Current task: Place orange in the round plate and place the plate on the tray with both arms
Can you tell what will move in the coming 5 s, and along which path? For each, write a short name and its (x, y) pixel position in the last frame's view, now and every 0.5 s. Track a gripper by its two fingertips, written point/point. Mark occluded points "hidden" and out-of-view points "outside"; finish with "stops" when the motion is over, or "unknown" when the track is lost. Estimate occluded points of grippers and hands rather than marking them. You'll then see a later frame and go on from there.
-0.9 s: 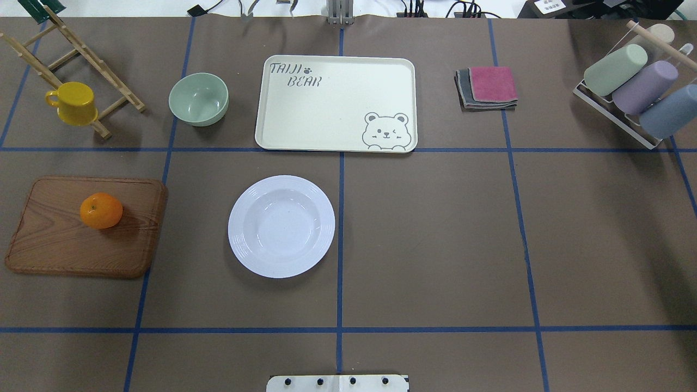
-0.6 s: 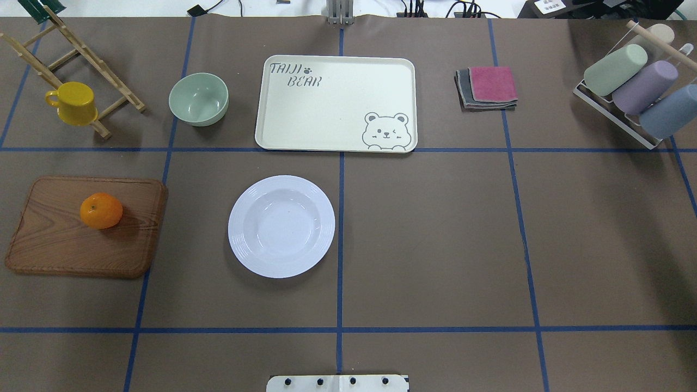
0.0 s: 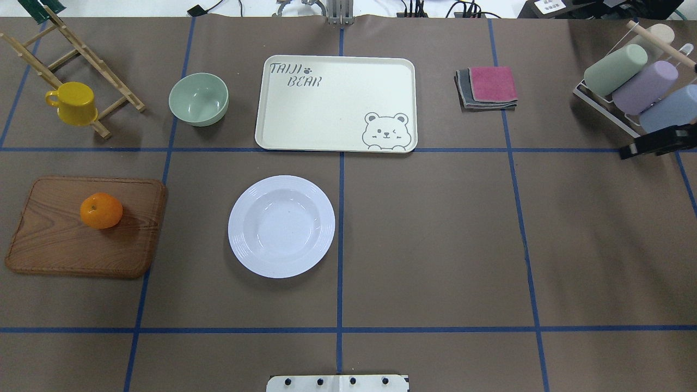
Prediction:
orange: (101, 210) (101, 210) (101, 210) (101, 210) (101, 210) (102, 210) (128, 200) (185, 193) (242, 203) (274, 220) (276, 222)
robot's left gripper: outside outside outside/(44, 163) (59, 190)/(102, 188) (71, 200)/(112, 197) (84, 207)/(121, 203) (109, 200)/(140, 196) (168, 182)/(200, 175) (231, 204)/(263, 196) (252, 217)/(288, 207) (242, 204)/(282, 195)
robot's right gripper: (624, 157)/(657, 153) (481, 171)/(510, 184) (404, 192)/(431, 212) (357, 212)/(383, 233) (349, 217)/(375, 238) (346, 219)/(372, 240) (330, 218)/(356, 238) (329, 210)/(355, 229) (323, 208)/(350, 225) (321, 207)/(348, 224) (315, 208)/(341, 225)

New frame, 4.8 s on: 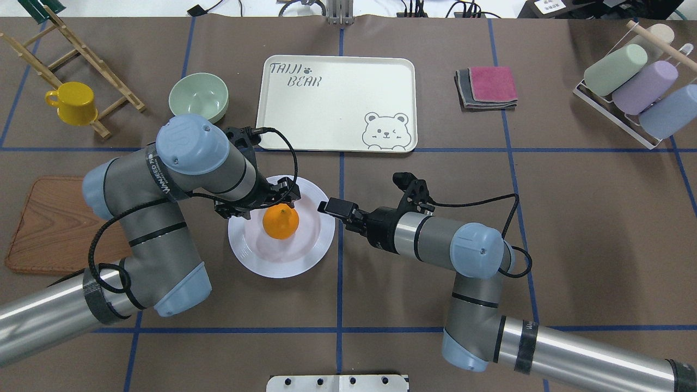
orange: (280, 221) (271, 223) (261, 225) (253, 221) (261, 167) (272, 114) (319, 89) (328, 91) (331, 96) stops
white round plate: (281, 226) (275, 224) (270, 221) (266, 214) (276, 164) (289, 116) (329, 96) (336, 97) (338, 106) stops
robot's left gripper: (248, 212)/(288, 202) (222, 192)/(264, 183) (202, 179)/(243, 171) (171, 164)/(213, 157) (145, 153)/(187, 149) (109, 142)/(151, 143) (102, 140)/(144, 142) (100, 140)/(142, 142) (98, 140)/(140, 142) (79, 139)/(121, 144) outside/(13, 146)
robot's right gripper: (318, 207)/(344, 224) (307, 212)/(333, 229) (299, 216)/(322, 230) (297, 215)/(299, 216) (290, 191)/(291, 192) (322, 126)/(322, 127) (352, 110)/(353, 111) (352, 107)/(355, 113) (342, 120)/(370, 144) (383, 127)/(424, 135) (499, 83)/(543, 80)

